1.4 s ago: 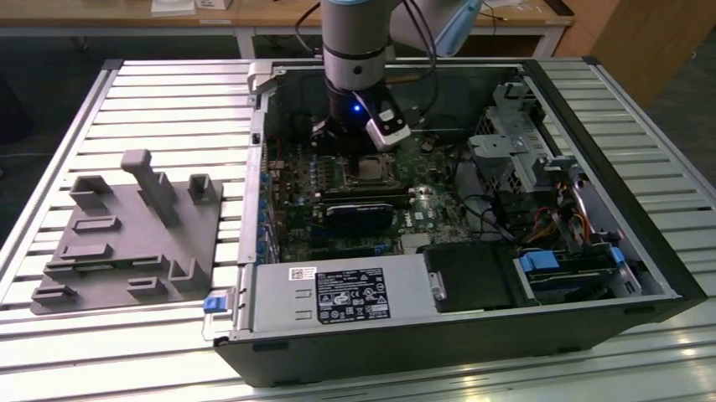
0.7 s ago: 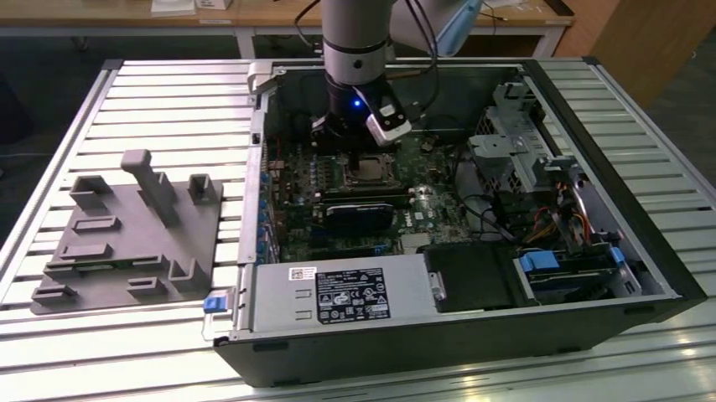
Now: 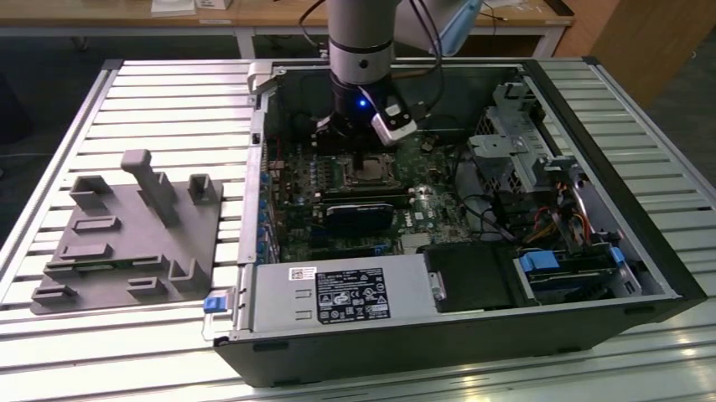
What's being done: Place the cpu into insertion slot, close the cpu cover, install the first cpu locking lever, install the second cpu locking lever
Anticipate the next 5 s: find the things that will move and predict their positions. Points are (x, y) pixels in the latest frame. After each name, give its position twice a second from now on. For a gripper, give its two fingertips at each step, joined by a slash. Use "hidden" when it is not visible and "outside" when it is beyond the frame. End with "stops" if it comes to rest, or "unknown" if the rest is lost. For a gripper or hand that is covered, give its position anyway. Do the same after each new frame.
gripper: (359, 170)/(359, 170) (366, 169)/(365, 169) (369, 169)/(369, 169) (369, 167)/(369, 167) (370, 163)/(369, 163) (370, 159)/(370, 159) (371, 157)/(370, 157) stops

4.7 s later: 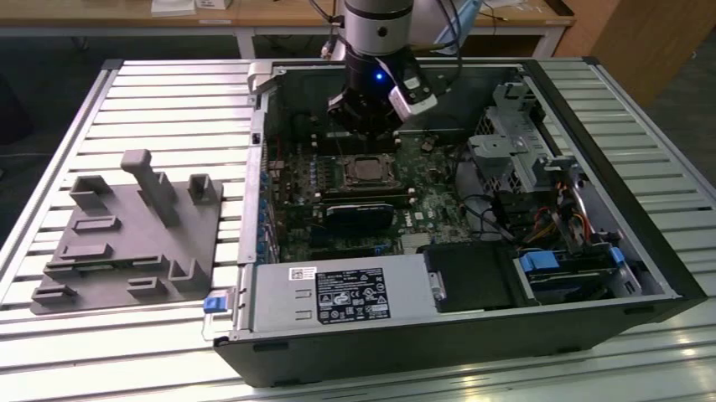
gripper: (371, 154)/(371, 154) (371, 151)/(371, 151) (371, 151)/(370, 151) (367, 151)/(367, 151) (361, 151)/(361, 151) (354, 152)/(353, 152) (346, 152)/(346, 152) (340, 151)/(339, 151) (334, 150)/(334, 150) (330, 146)/(330, 146) (327, 144)/(327, 144)

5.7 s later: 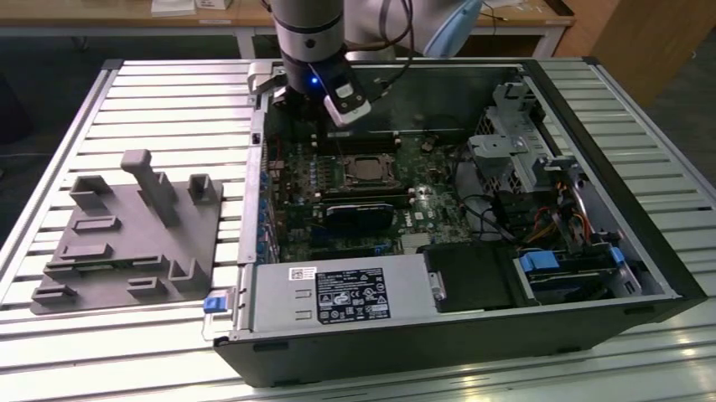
thin metal cpu locking lever: (338, 144) (339, 144) (340, 143) (342, 143) (348, 144) (353, 146) (358, 147) stops
gripper: (325, 137)/(325, 137) (325, 134)/(324, 134) (327, 135)/(327, 135) (333, 135)/(333, 135) (341, 135)/(341, 135) (346, 135)/(346, 135) (346, 135)/(346, 135) (352, 134)/(351, 134) (356, 134)/(356, 135) (358, 137)/(357, 137) (359, 140)/(358, 140)

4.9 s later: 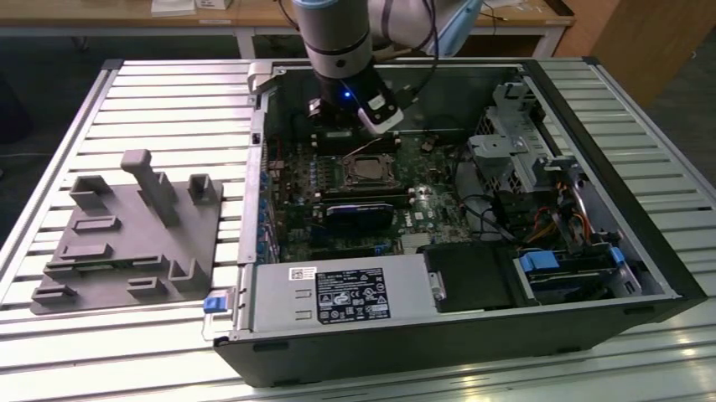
gripper: (358, 140)/(358, 140) (362, 141)/(362, 141) (366, 142)/(365, 142) (368, 144)/(367, 144) (369, 145)/(369, 145) stops

